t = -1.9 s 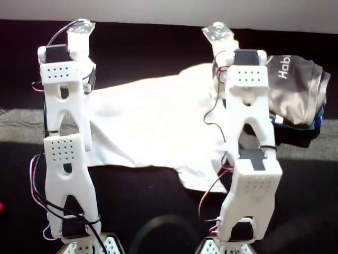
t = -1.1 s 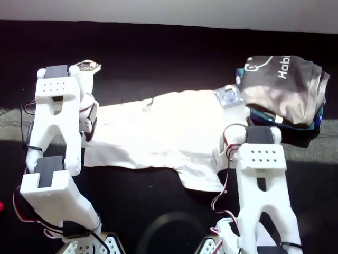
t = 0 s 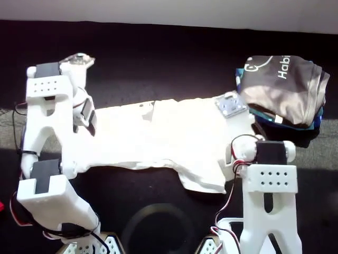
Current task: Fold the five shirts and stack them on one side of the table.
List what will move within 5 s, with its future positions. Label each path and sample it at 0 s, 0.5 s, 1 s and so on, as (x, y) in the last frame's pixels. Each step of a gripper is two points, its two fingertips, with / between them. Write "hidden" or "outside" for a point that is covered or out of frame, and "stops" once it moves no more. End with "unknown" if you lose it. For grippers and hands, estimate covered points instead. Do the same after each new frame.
white shirt: (160, 139) (160, 139) (160, 135) (159, 135) (159, 135) (157, 137) (155, 138) (154, 139) (154, 139) (154, 137) (152, 133)
left gripper: (94, 136)/(82, 136) (99, 113)/(93, 113) (92, 109)/(89, 108) (77, 103)/(73, 104) (79, 95)/(74, 95) (74, 122)/(71, 122) (70, 149)/(67, 149) (71, 154)/(68, 154) stops
right gripper: (233, 166)/(243, 166) (219, 124)/(227, 123) (215, 105)/(219, 104) (219, 96)/(226, 95) (220, 93)/(227, 93) (213, 134)/(220, 132) (205, 174)/(213, 171) (199, 187)/(208, 183) (200, 196)/(204, 194) (211, 170)/(214, 168) (213, 140)/(218, 138)

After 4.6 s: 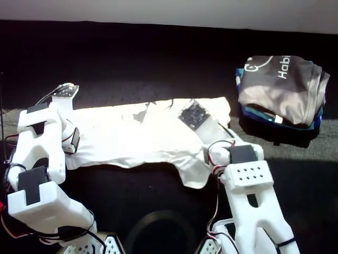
white shirt: (154, 137) (152, 132) (149, 128) (148, 125) (148, 125) (148, 125) (148, 125) (147, 125) (131, 127) (114, 129) (128, 128)
left gripper: (71, 153)/(68, 153) (71, 153)/(68, 153) (71, 153)/(68, 153) (70, 151)/(66, 151) (62, 131)/(57, 131) (72, 134)/(65, 134) (83, 136)/(72, 137) (85, 138)/(76, 138) (59, 137)/(55, 137) (47, 129)/(43, 130) (120, 117)/(116, 117)
right gripper: (213, 162)/(217, 160) (213, 134)/(218, 133) (213, 106)/(220, 105) (200, 96)/(207, 96) (182, 107)/(187, 106) (186, 104)/(192, 102) (189, 100)/(197, 99) (197, 103)/(205, 101) (207, 125)/(215, 123) (215, 157)/(223, 154) (227, 176)/(235, 174)

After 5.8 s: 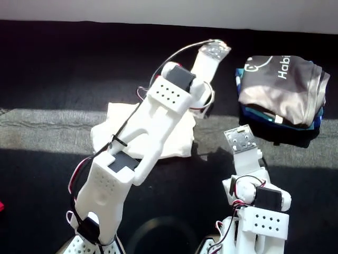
white shirt: (142, 131) (142, 131) (142, 131) (145, 129) (153, 124) (152, 126) (152, 126) (153, 125) (157, 120) (163, 118) (164, 119)
left gripper: (200, 117)/(187, 113) (131, 99)/(121, 99) (52, 105)/(42, 107) (39, 113)/(27, 116) (39, 114)/(27, 116) (39, 114)/(27, 116) (38, 114)/(27, 117) (36, 114)/(25, 117) (36, 113)/(25, 116) (35, 112)/(24, 114) (81, 105)/(69, 105)
right gripper: (237, 187)/(245, 186) (221, 170)/(230, 167) (190, 136)/(198, 133) (176, 115)/(181, 111) (184, 105)/(190, 103) (177, 115)/(186, 112) (159, 135)/(167, 131) (160, 136)/(167, 133) (182, 113)/(188, 112) (205, 122)/(212, 121) (205, 134)/(211, 133)

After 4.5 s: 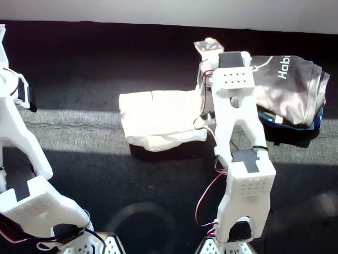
white shirt: (164, 118) (164, 119) (160, 119) (157, 119) (156, 119) (156, 119) (156, 119) (197, 92) (242, 72) (275, 86) (284, 96)
left gripper: (35, 112)/(24, 114) (84, 104)/(72, 105) (100, 109)/(92, 109) (117, 114)/(111, 114) (119, 99)/(110, 100) (87, 103)/(77, 104) (78, 104)/(67, 105) (78, 104)/(67, 105) (78, 104)/(67, 105) (78, 104)/(67, 105) (75, 105)/(61, 107)
right gripper: (206, 123)/(213, 122) (204, 135)/(211, 133) (200, 134)/(207, 133) (196, 134)/(202, 132) (195, 113)/(202, 111) (181, 117)/(189, 115) (178, 122)/(183, 120) (212, 93)/(216, 93) (256, 77)/(261, 78) (295, 82)/(299, 83) (305, 90)/(310, 92)

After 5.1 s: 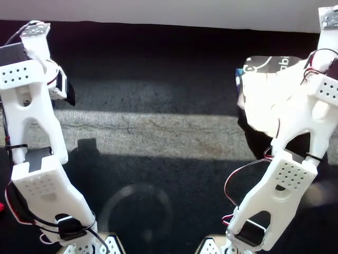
red shirt: (1, 206) (1, 206) (1, 206) (1, 206) (1, 206) (1, 206) (1, 206) hidden hidden (4, 197) (12, 167)
left gripper: (74, 106)/(60, 107) (67, 107)/(52, 109) (60, 109)/(43, 112) (53, 110)/(36, 113) (45, 110)/(29, 114) (38, 109)/(22, 115) (33, 109)/(18, 116) outside outside outside outside
right gripper: (306, 92)/(311, 94) (285, 92)/(290, 94) (265, 93)/(270, 94) (250, 91)/(255, 92) (257, 81)/(264, 82) (265, 70)/(274, 72) (266, 64)/(276, 66) (256, 63)/(266, 65) (244, 84)/(253, 84) (236, 98)/(246, 97) (236, 98)/(246, 97)

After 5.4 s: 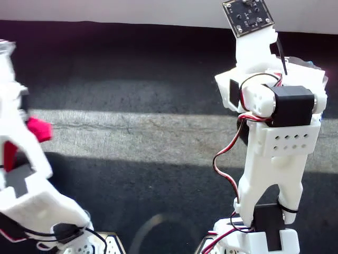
red shirt: (18, 143) (49, 144) (55, 146) (55, 146) (50, 146) (47, 153) (45, 167) (55, 162) (80, 139) (104, 121) (121, 132)
left gripper: (27, 121)/(23, 123) (110, 151)/(103, 148) (66, 171)/(49, 172) (56, 196)/(39, 196) (54, 189)/(44, 190) (52, 185)/(46, 187) outside outside (67, 127)/(62, 128) (138, 124)/(133, 121) (160, 152)/(155, 149)
right gripper: (236, 98)/(246, 97) (230, 97)/(239, 96) (190, 99)/(199, 96) (123, 116)/(131, 110) (96, 133)/(102, 127) (74, 149)/(79, 141) (61, 161)/(67, 152) (105, 134)/(111, 129) (186, 84)/(195, 82) (227, 78)/(236, 78) (233, 75)/(242, 76)

